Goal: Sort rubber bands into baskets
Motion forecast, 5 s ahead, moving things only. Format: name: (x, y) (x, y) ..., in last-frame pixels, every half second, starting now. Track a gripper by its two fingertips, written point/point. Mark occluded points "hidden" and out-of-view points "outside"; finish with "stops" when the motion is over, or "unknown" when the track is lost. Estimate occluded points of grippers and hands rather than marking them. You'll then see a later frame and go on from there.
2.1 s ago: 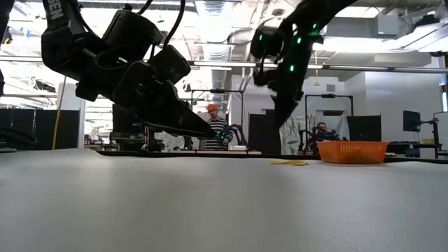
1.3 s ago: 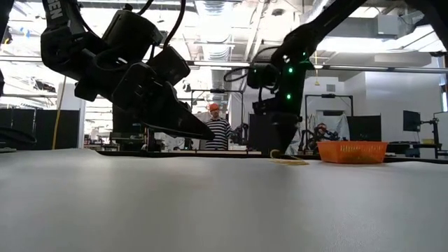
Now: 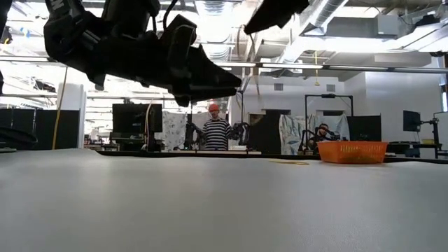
yellow rubber band: (249, 62) (242, 53) (236, 76) (243, 72) (242, 72) (235, 76) hidden hidden hidden hidden hidden
robot's left gripper: (236, 92)/(241, 85) (234, 95)/(241, 87) (231, 106)/(224, 100) (226, 115)/(219, 111) (243, 88)/(241, 82) (242, 86)/(242, 86) (205, 52)/(205, 52) outside outside outside outside
robot's right gripper: (248, 36)/(248, 36) (244, 25)/(244, 25) (238, 25)/(238, 26) (241, 19)/(241, 20) (240, 19)/(240, 19) (244, 24)/(244, 25) (250, 41)/(248, 44) (251, 77)/(249, 79) (250, 76)/(248, 78) stops

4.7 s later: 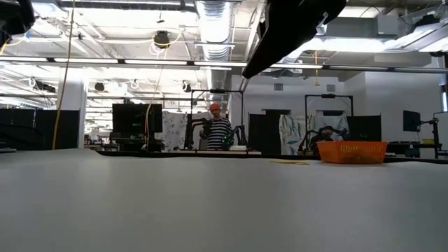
robot's left gripper: outside outside outside outside outside outside outside (45, 22)/outside (101, 71)/(77, 61) (147, 84)/(135, 73) (154, 86)/(147, 74)
robot's right gripper: (248, 75)/(246, 77) (247, 73)/(245, 76) (245, 72)/(244, 75) (244, 71)/(243, 74) (244, 71)/(242, 73) (243, 70)/(241, 72) (243, 70)/(242, 73) (247, 87)/(247, 88) (279, 143)/(282, 140) (288, 144)/(293, 140) (275, 143)/(280, 139)

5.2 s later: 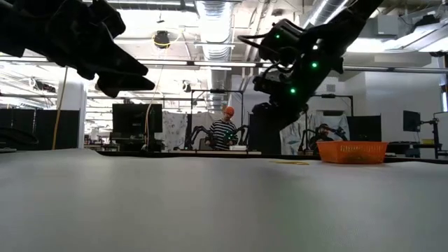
yellow rubber band: (290, 163) (290, 163) (290, 163) (290, 163) (288, 160) (263, 124) (253, 90) (218, 84) (217, 86) (215, 86) (207, 83)
robot's left gripper: (154, 86)/(147, 73) (152, 92)/(148, 78) (158, 122)/(156, 112) (168, 130)/(166, 121) (177, 118)/(174, 109) (188, 104)/(187, 97) (210, 78)/(213, 71) (213, 77)/(210, 67) (212, 79)/(210, 73) (209, 80)/(209, 80) (211, 74)/(211, 74)
robot's right gripper: (262, 139)/(267, 136) (261, 142)/(266, 141) (273, 156)/(277, 156) (284, 164)/(287, 164) (277, 160)/(277, 160) (261, 112)/(261, 112) (248, 74)/(248, 74) (216, 61)/(216, 61) (217, 63)/(217, 63) (216, 62)/(216, 62) (219, 65)/(219, 71)

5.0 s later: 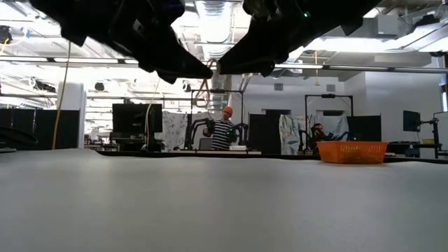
yellow rubber band: (207, 83) (169, 59) (10, 42) hidden hidden hidden hidden hidden hidden hidden hidden
robot's left gripper: (211, 74)/(211, 74) (171, 47)/(171, 47) (15, 4)/(15, 4) outside outside outside outside outside (103, 49)/(90, 48) (153, 67)/(145, 68) (192, 112)/(191, 109)
robot's right gripper: (219, 65)/(219, 71) (223, 74)/(225, 83) (223, 74)/(225, 83) (223, 74)/(225, 83) (223, 74)/(225, 83) (223, 74)/(225, 83) (223, 74)/(225, 83) (223, 73)/(225, 83) (224, 71)/(225, 82) (227, 77)/(229, 87) (224, 84)/(227, 89)

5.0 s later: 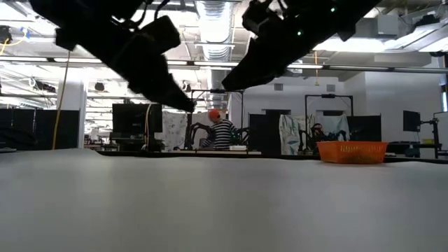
robot's left gripper: (192, 112)/(191, 109) (212, 92)/(215, 87) (183, 40)/(185, 32) (138, 19)/(136, 8) (114, 29)/(110, 17) (113, 46)/(110, 34) (119, 59)/(115, 47) (119, 63)/(114, 53) (118, 70)/(113, 61) (115, 84)/(111, 76) (113, 89)/(110, 80)
robot's right gripper: (224, 84)/(227, 89) (231, 60)/(233, 66) (276, 8)/(275, 19) outside outside/(335, 14) (348, 20)/(341, 34) (346, 49)/(339, 62) (349, 63)/(342, 76) (347, 70)/(342, 84) stops

